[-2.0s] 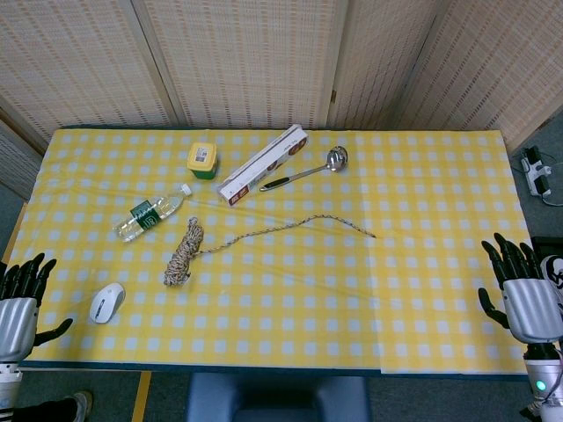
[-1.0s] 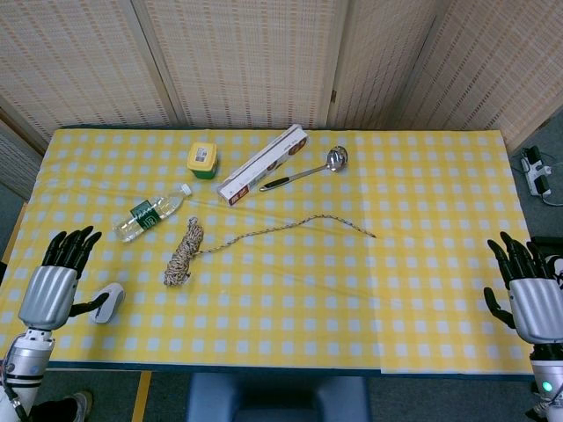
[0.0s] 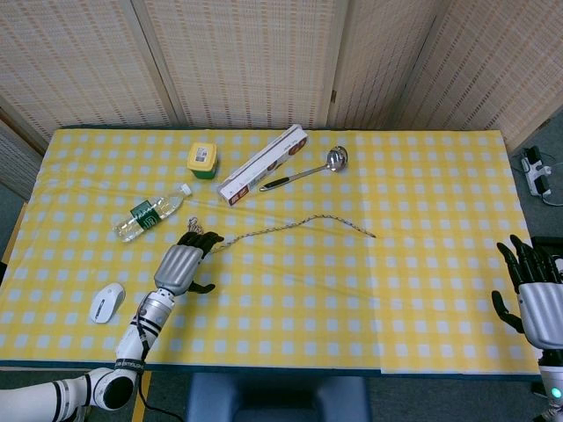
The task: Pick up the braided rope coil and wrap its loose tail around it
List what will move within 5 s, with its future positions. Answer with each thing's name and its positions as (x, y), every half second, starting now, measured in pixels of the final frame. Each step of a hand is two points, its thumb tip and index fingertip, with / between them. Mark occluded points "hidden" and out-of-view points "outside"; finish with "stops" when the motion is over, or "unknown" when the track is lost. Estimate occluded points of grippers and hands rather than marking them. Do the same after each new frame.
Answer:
braided rope coil: (188, 250) (188, 250) (188, 249) (191, 249) (194, 247) (202, 251) (221, 272) (231, 299) (220, 279) (213, 279) (213, 278)
left robot hand: (214, 286)/(223, 238) (200, 280)/(202, 237) (177, 277)/(176, 241) (180, 272)/(179, 249) (183, 267)/(182, 249) (192, 268)/(192, 250) (206, 287)/(212, 269) (210, 315)/(219, 294) (203, 296)/(209, 276) (199, 296)/(203, 277) (199, 295)/(203, 276)
right robot hand: (494, 292)/(498, 244) (496, 294)/(501, 245) (494, 294)/(498, 246) (494, 295)/(498, 248) (494, 295)/(498, 247) (482, 293)/(483, 244) (450, 283)/(444, 237) (409, 271)/(396, 231) (369, 261)/(354, 237) (342, 249)/(331, 232) (332, 243)/(323, 231)

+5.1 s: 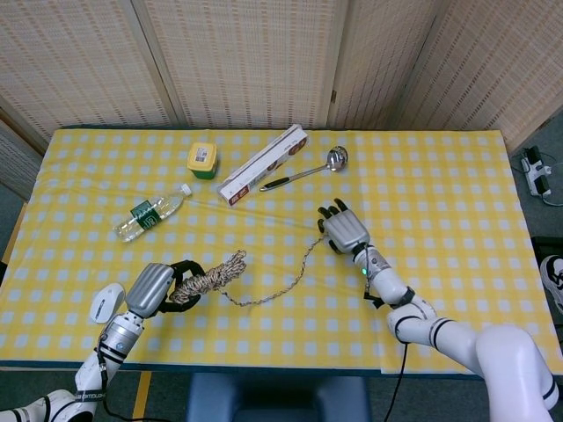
braided rope coil: (213, 278) (214, 278) (214, 279) (213, 280) (212, 280) (211, 280) (211, 278) (235, 278) (264, 282) (268, 267) (251, 235)
left robot hand: (199, 295)/(203, 276) (201, 295)/(205, 276) (201, 296)/(204, 277) (199, 297)/(204, 277) (198, 297)/(203, 278) (198, 297)/(202, 278) (198, 295)/(202, 276) (218, 295)/(224, 274) (246, 298)/(254, 277) (253, 284)/(257, 264) (240, 256)/(240, 236)
right robot hand: (331, 242)/(322, 231) (332, 237)/(325, 229) (335, 233)/(330, 222) (335, 233)/(331, 225) (335, 233)/(333, 227) (336, 233)/(334, 229) (335, 231)/(333, 228) (319, 227)/(318, 222) (291, 224)/(289, 220) (281, 239)/(279, 234) (287, 270)/(286, 265)

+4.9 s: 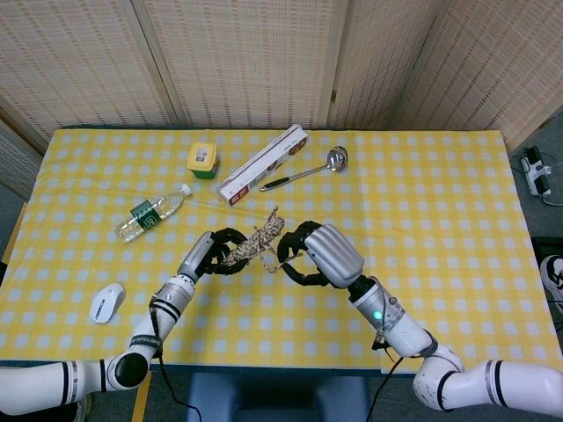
braided rope coil: (257, 242) (226, 209) (204, 195) (221, 211) (245, 259) (254, 278) (250, 273) (230, 236) (210, 217) (213, 229) (214, 231)
left robot hand: (245, 262)/(245, 242) (217, 232)/(216, 213) (196, 220)/(194, 196) (206, 238)/(206, 210) (227, 280)/(234, 254) (239, 294)/(246, 271) (242, 287)/(245, 266) (221, 256)/(222, 235) (196, 236)/(197, 214) (199, 246)/(200, 223) (200, 249)/(201, 225)
right robot hand: (284, 266)/(282, 260) (301, 290)/(298, 286) (311, 283)/(309, 278) (299, 262)/(298, 257) (280, 234)/(279, 228) (268, 241)/(266, 236) (255, 275)/(252, 269) (274, 295)/(272, 290) (285, 295)/(284, 290) (291, 286)/(286, 262) (296, 282)/(285, 231)

